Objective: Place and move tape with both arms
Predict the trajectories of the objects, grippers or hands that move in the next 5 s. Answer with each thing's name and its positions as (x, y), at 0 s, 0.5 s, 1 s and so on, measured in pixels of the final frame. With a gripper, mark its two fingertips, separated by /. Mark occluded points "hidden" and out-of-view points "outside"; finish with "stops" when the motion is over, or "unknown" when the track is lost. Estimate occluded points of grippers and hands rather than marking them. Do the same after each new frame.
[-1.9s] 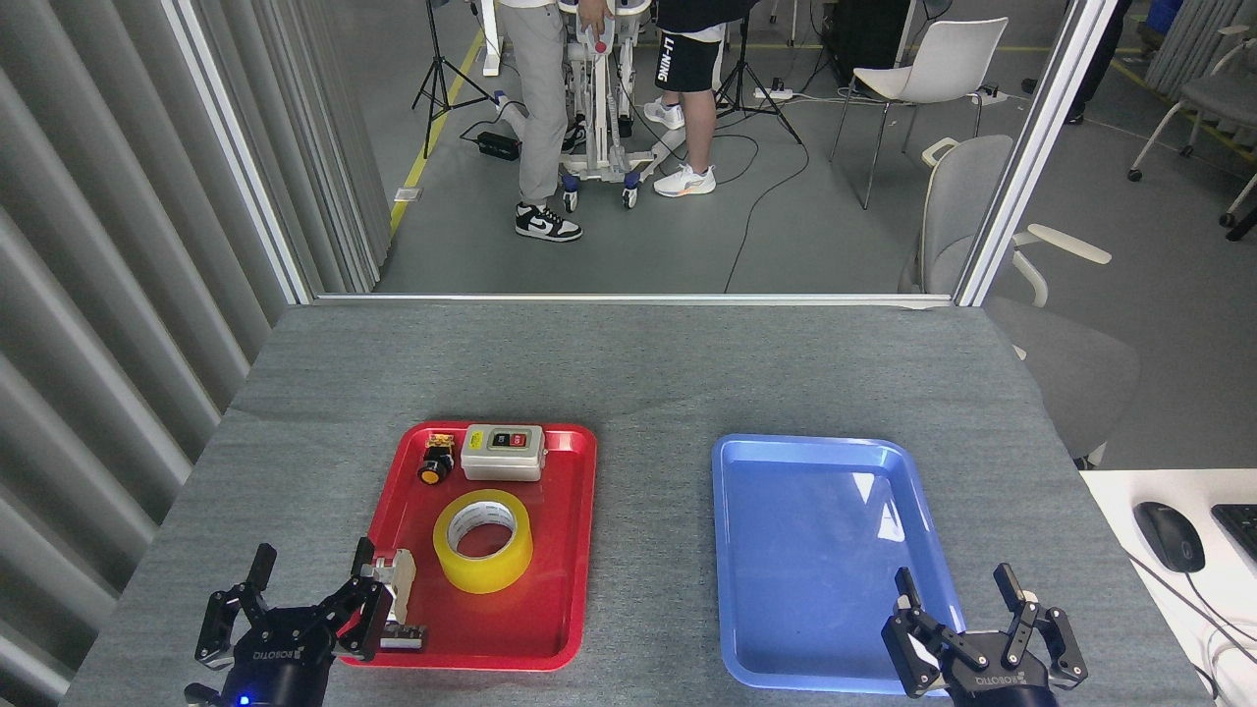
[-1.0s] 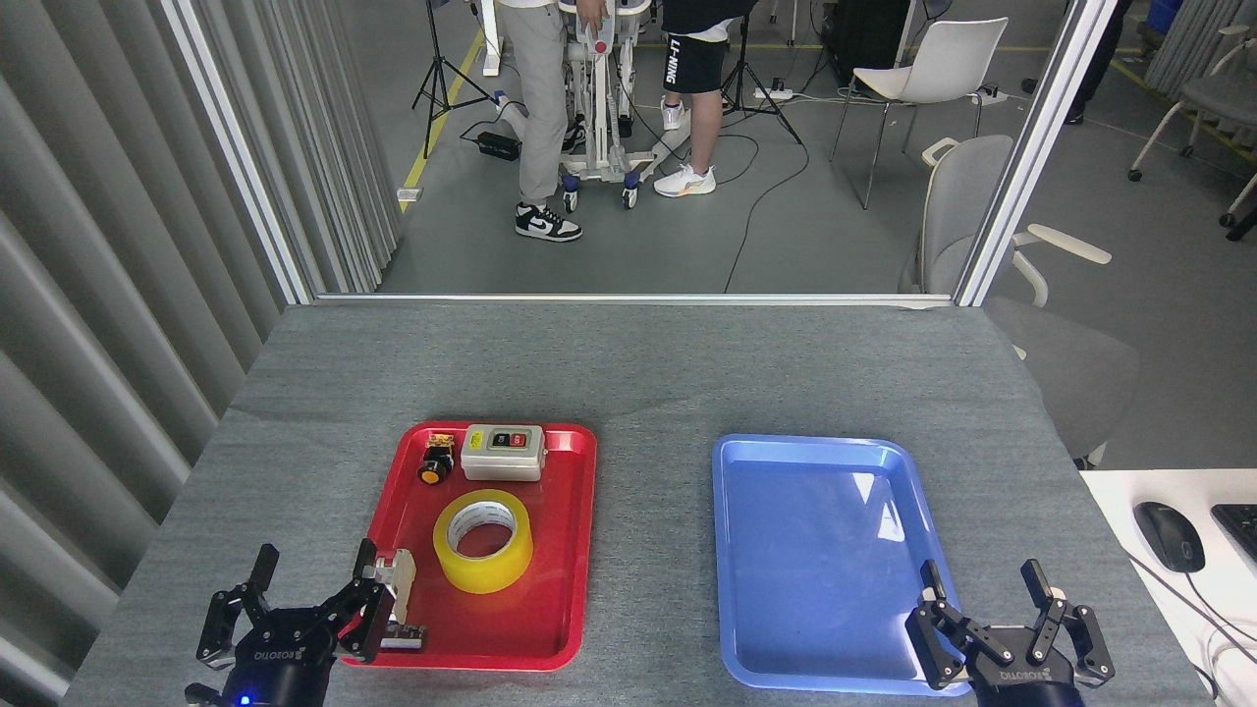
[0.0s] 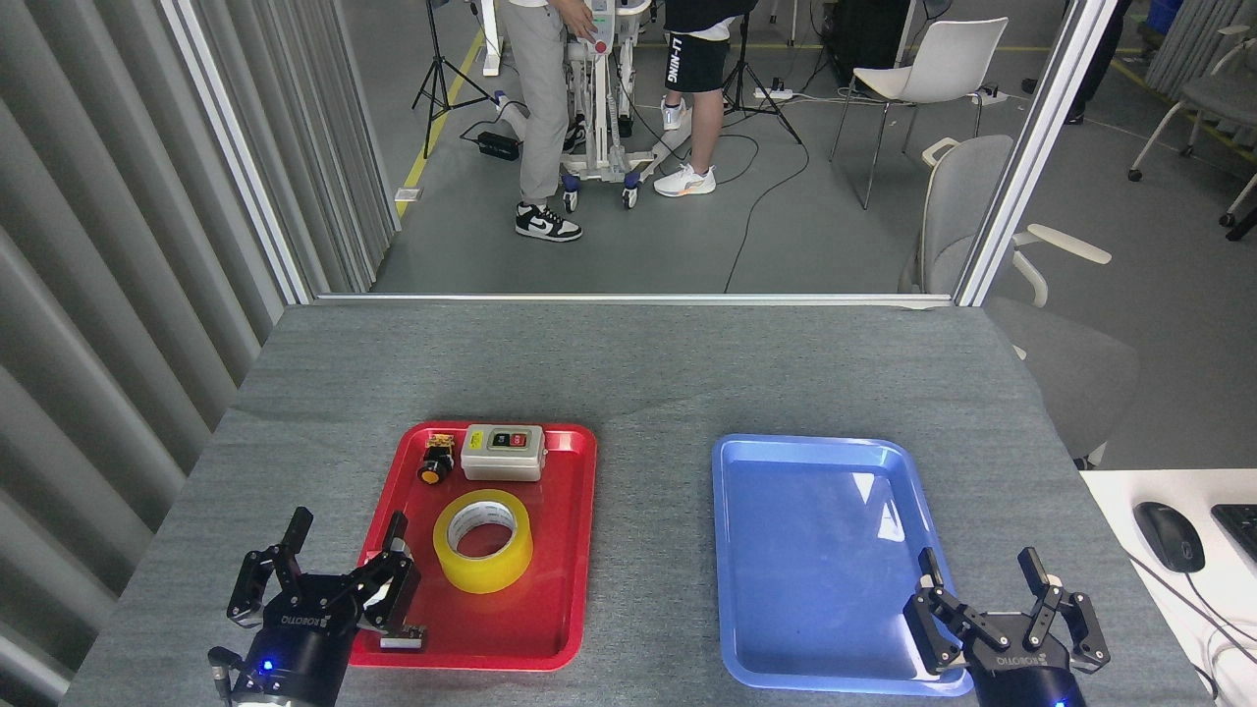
robot's left gripper: (305, 507)/(395, 509) (344, 501)/(428, 512) (460, 468)/(533, 484) (448, 442)/(520, 456) (426, 456)/(497, 468) (411, 463)/(480, 472) (422, 487)/(488, 499) (419, 515)/(485, 527) (424, 516)/(479, 525) (435, 509)/(474, 515) (432, 508)/(467, 514)

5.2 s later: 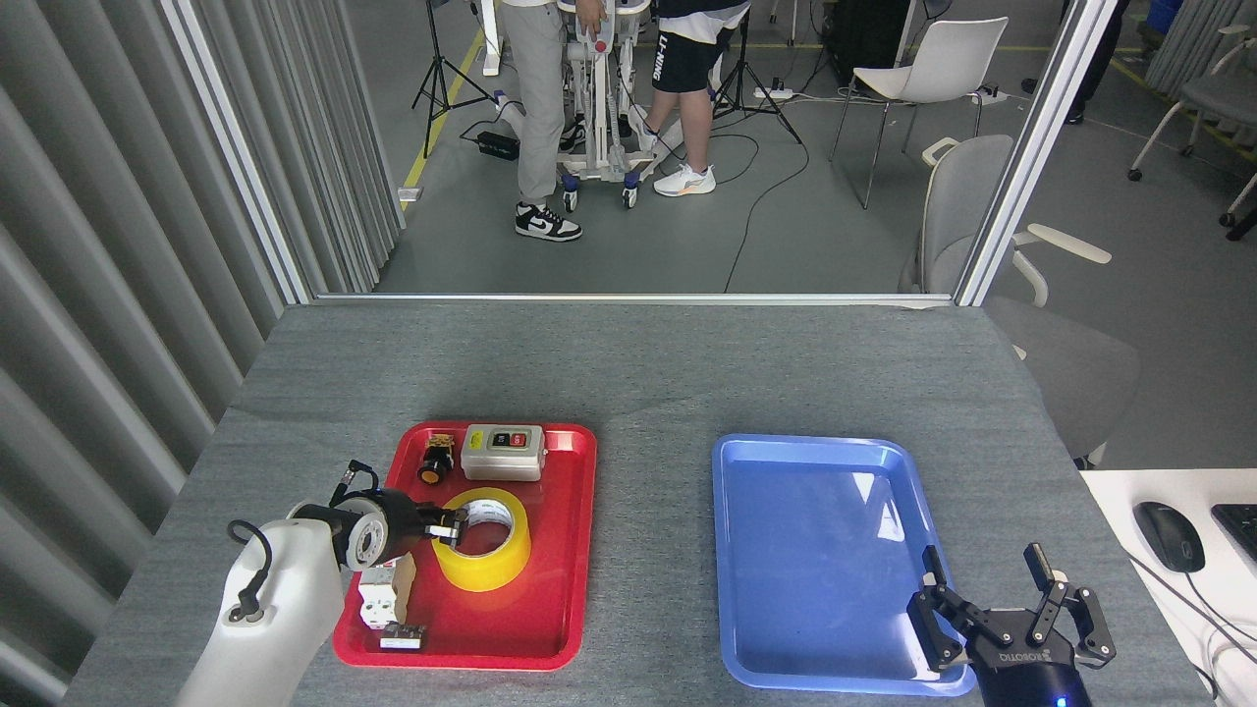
yellow tape roll: (481, 538) (479, 536) (504, 525) (525, 501) (544, 504) (603, 582) (643, 597) (639, 590) (634, 586) (625, 580) (625, 579)
robot's left gripper: (431, 508)/(463, 514) (439, 510)/(458, 514) (474, 503)/(480, 503) (501, 506)/(505, 504) (510, 508)/(511, 503) (587, 584)/(589, 581) (624, 595)/(626, 593) (625, 595)/(626, 591) (622, 591)/(623, 587) (611, 584)/(612, 580) (610, 585)/(611, 581)
robot's right gripper: (1032, 547)/(933, 550) (1029, 548)/(930, 550) (1029, 549)/(930, 551) (1038, 550)/(939, 550) (1038, 550)/(939, 552) (989, 555)/(917, 564) (945, 632)/(939, 674) (735, 674)/outside (709, 607)/(700, 663) (663, 582)/(652, 635) (657, 584)/(646, 628)

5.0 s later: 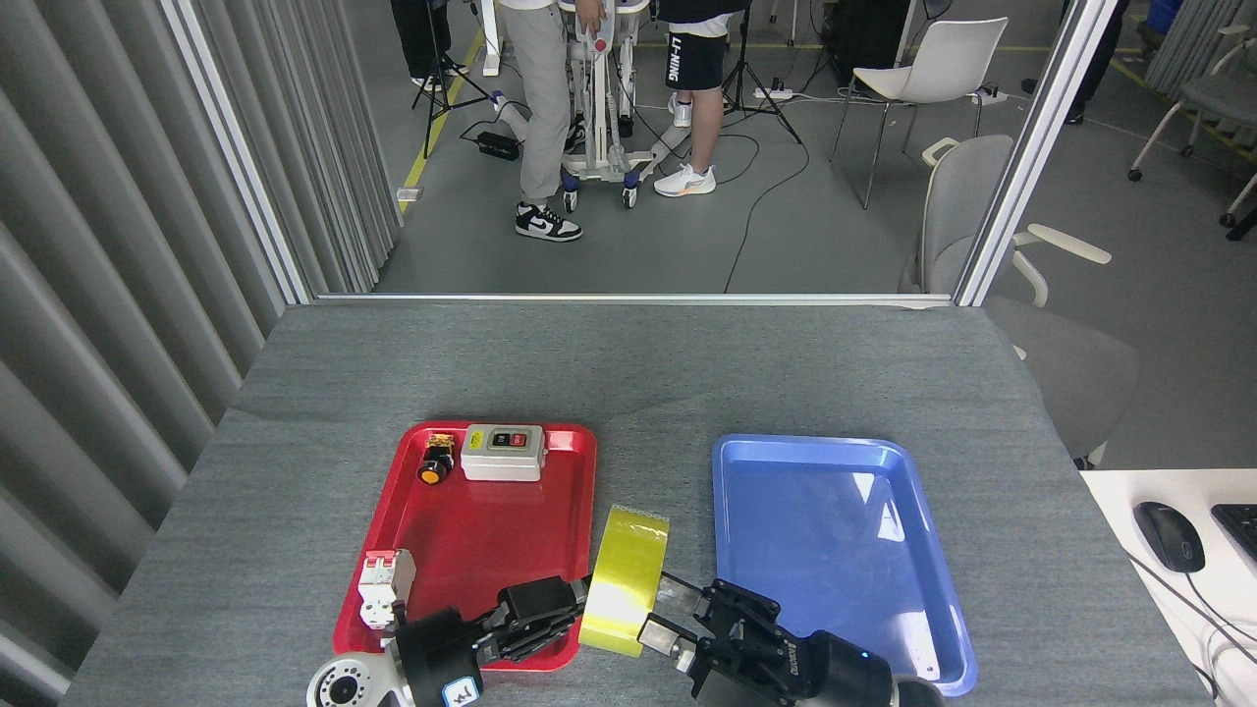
yellow tape roll: (625, 579) (617, 575) (609, 572) (607, 568) (599, 562) (595, 562) (593, 562) (590, 561) (585, 560) (583, 560) (599, 552)
robot's left gripper: (610, 585)/(611, 581) (604, 582)/(605, 578) (596, 577)/(597, 573) (594, 575)/(595, 571) (588, 573)/(588, 569) (582, 571)/(582, 567) (580, 570)/(581, 566) (579, 568)/(579, 565) (577, 568)/(577, 564) (546, 577)/(547, 552) (534, 594)/(536, 580)
robot's right gripper: (657, 584)/(646, 628) (650, 572)/(637, 603) (636, 585)/(628, 607) (636, 584)/(629, 604) (633, 573)/(624, 597) (637, 570)/(627, 598) (640, 575)/(629, 613) (626, 574)/(616, 612) (598, 575)/(592, 595) stops

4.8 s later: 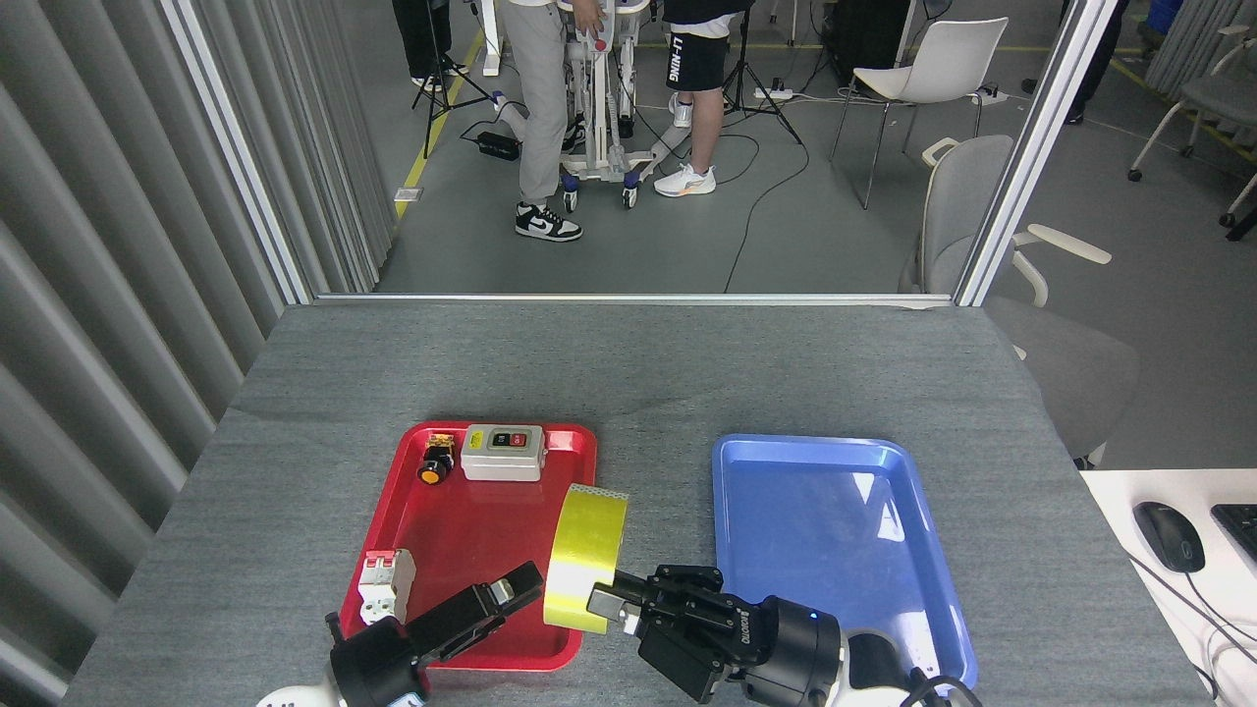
yellow tape roll: (585, 558) (656, 532) (802, 494) (841, 519) (850, 527) (824, 532) (806, 538) stops
robot's left gripper: (536, 585)/(535, 570) (470, 584)/(496, 584) (322, 535)/(404, 537) (366, 541)/(457, 534) (394, 540)/(478, 531) (397, 533)/(473, 542) (365, 533)/(448, 539) (352, 535)/(436, 539) (353, 543)/(436, 547) (337, 536)/(421, 538) (329, 542)/(414, 542)
robot's right gripper: (596, 583)/(593, 593) (671, 559)/(669, 562) (799, 495)/(796, 496) (816, 506)/(812, 505) (835, 513)/(831, 512) (793, 526)/(785, 523) (821, 523)/(765, 507) (880, 469)/(812, 455) (976, 444)/(896, 452) (1054, 546)/(960, 553) (1092, 563)/(994, 564)

